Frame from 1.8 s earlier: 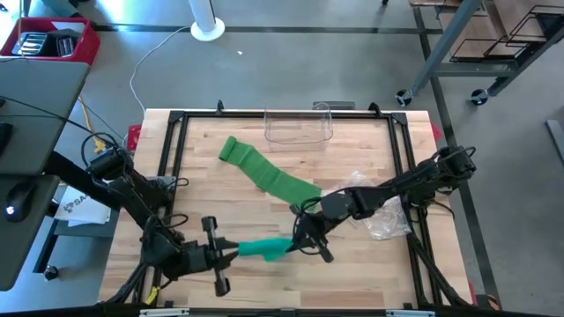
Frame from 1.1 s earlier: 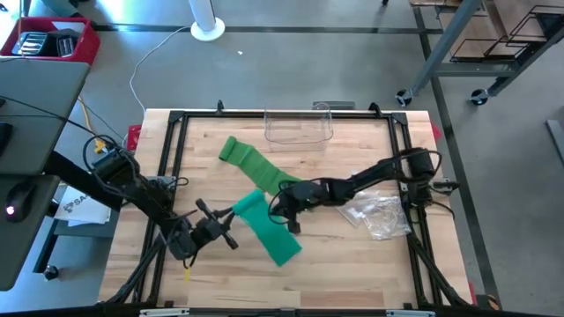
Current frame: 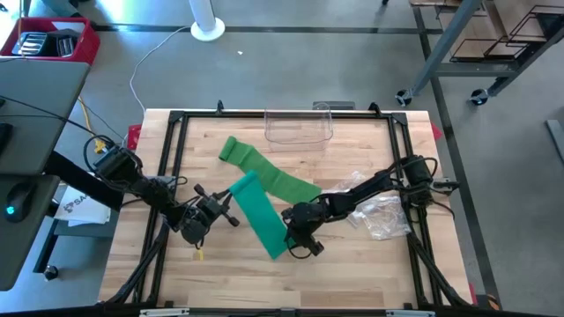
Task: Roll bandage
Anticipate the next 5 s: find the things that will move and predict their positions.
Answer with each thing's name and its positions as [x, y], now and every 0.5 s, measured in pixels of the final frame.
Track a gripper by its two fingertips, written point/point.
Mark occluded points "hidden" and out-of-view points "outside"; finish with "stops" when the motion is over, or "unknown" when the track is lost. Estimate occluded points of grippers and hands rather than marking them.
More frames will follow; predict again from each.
teal bandage: [260, 214] [261, 213] [268, 217] [281, 219] [284, 212] [285, 216] [275, 234] [268, 242] [263, 239] [250, 212] [248, 206]
robot's left gripper: [236, 187]/[236, 187] [236, 186]/[236, 186] [238, 193]/[238, 193] [253, 207]/[253, 207] [262, 231]/[262, 231] [269, 251]/[269, 251] [260, 254]/[260, 254] [257, 253]/[257, 253] [246, 223]/[246, 223] [232, 195]/[232, 196] [235, 191]/[235, 192]
robot's right gripper: [289, 248]/[284, 242] [288, 244]/[288, 244] [307, 248]/[307, 248] [319, 241]/[319, 241] [307, 182]/[307, 182] [301, 171]/[301, 171] [292, 204]/[292, 204] [290, 227]/[289, 220] [299, 239]/[296, 231] [282, 246]/[278, 239] [265, 237]/[261, 230]

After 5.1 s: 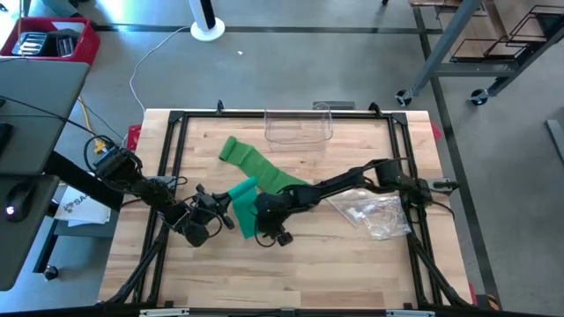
teal bandage: [248, 206] [256, 215] [261, 220] [264, 212] [268, 212] [270, 215] [270, 210] [283, 214] [281, 229] [279, 244] [270, 252]
robot's left gripper: [235, 192]/[235, 192] [236, 193]/[236, 193] [246, 205]/[246, 205] [253, 213]/[253, 213] [249, 200]/[249, 200] [254, 206]/[254, 206] [259, 214]/[259, 214] [278, 236]/[278, 237] [280, 239]/[280, 239] [275, 245]/[275, 245] [254, 248]/[254, 248]
robot's right gripper: [264, 237]/[260, 231] [283, 246]/[283, 245] [284, 246]/[284, 246] [279, 211]/[279, 211] [296, 252]/[296, 252] [289, 233]/[289, 233] [279, 188]/[279, 188] [281, 179]/[281, 179] [295, 197]/[295, 194] [296, 218]/[294, 209] [298, 240]/[293, 232]

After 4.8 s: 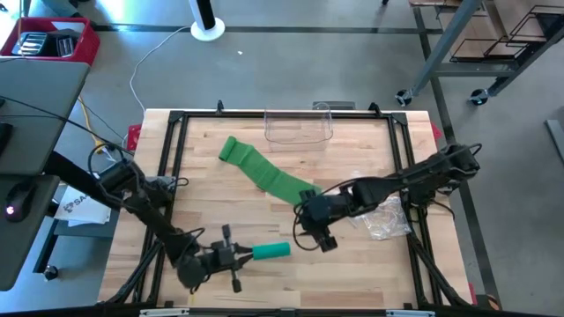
teal bandage: [271, 251] [268, 254] [265, 256] [265, 256] [267, 252] [268, 250] [269, 250] [271, 250] [273, 250] [280, 249] [292, 250]
robot's left gripper: [261, 250]/[261, 251] [246, 252]/[246, 252] [253, 256]/[253, 256] [257, 255]/[257, 255] [257, 251]/[257, 251] [261, 249]/[261, 249] [260, 250]/[260, 250] [263, 250]/[263, 250] [265, 246]/[265, 248] [259, 246]/[260, 252] [244, 245]/[245, 252]
robot's right gripper: [300, 234]/[297, 225] [284, 239]/[281, 230] [286, 250]/[282, 240] [282, 252]/[280, 242] [287, 249]/[285, 240] [287, 248]/[285, 238] [288, 247]/[286, 237] [287, 248]/[285, 238] [286, 247]/[284, 238] [285, 244]/[284, 243] [303, 237]/[302, 236]

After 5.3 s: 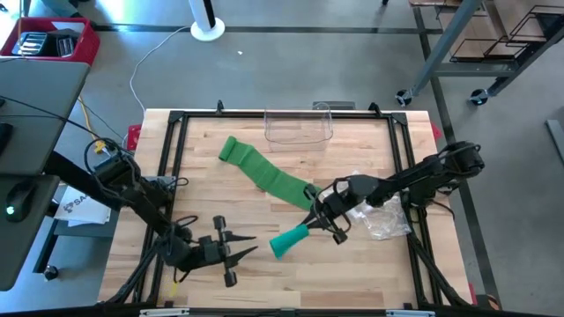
teal bandage: [288, 240] [289, 242] [288, 239] [284, 232] [284, 233] [267, 232] [254, 215] [250, 204] [251, 206] stops
robot's left gripper: [256, 239]/[258, 247] [264, 238]/[266, 257] [273, 228]/[277, 247] [276, 220]/[280, 236] [272, 231]/[273, 235] [255, 233]/[255, 233] [240, 214]/[240, 214] [237, 201]/[238, 201] [239, 200]/[239, 201] [235, 194]/[236, 196] [239, 198]/[239, 198]
robot's right gripper: [299, 230]/[299, 230] [300, 232]/[299, 232] [295, 227]/[295, 226] [293, 223]/[292, 223] [293, 225]/[293, 225] [296, 230]/[292, 220] [290, 240]/[286, 230] [266, 231]/[262, 222] [258, 217]/[256, 212] [268, 234]/[268, 234] [266, 237]/[266, 237]

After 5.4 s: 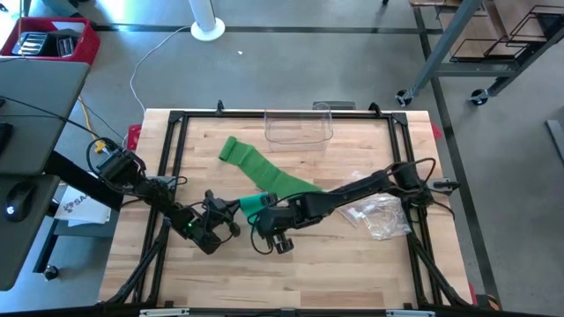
teal bandage: [257, 206] [259, 209] [260, 212] [262, 217] [263, 219] [264, 222] [264, 225] [260, 229] [256, 236] [256, 244] [254, 244]
robot's left gripper: [243, 200]/[243, 200] [246, 209]/[246, 209] [245, 210]/[245, 210] [252, 220]/[252, 220] [253, 225]/[253, 225] [252, 228]/[252, 229] [252, 230]/[252, 230] [248, 229]/[248, 229] [245, 232]/[245, 232] [242, 238]/[242, 238] [244, 239]/[244, 239]
robot's right gripper: [263, 226]/[263, 226] [257, 212]/[257, 212] [263, 226]/[263, 226] [261, 211]/[261, 211] [260, 209]/[260, 209] [260, 206]/[260, 205] [259, 214]/[259, 206] [282, 219]/[280, 211] [284, 226]/[283, 217] [280, 238]/[278, 227] [281, 245]/[278, 230]

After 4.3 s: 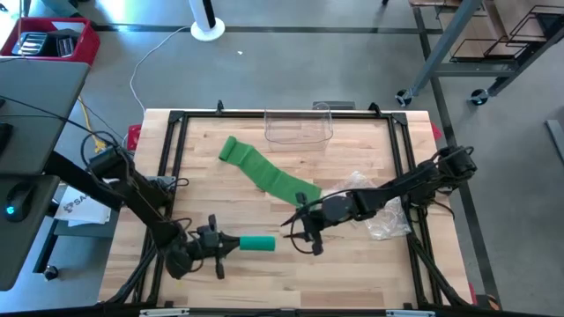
teal bandage: [257, 243] [254, 244] [256, 242] [259, 240] [262, 237] [265, 236] [270, 233] [273, 235] [276, 237] [275, 235] [273, 233]
robot's left gripper: [245, 240]/[245, 240] [241, 240]/[241, 240] [247, 237]/[247, 237] [248, 235]/[248, 235] [251, 234]/[251, 234] [254, 233]/[254, 233] [251, 231]/[251, 236] [255, 237]/[255, 248] [260, 237]/[261, 253] [267, 234]/[270, 243] [267, 230]/[269, 235]

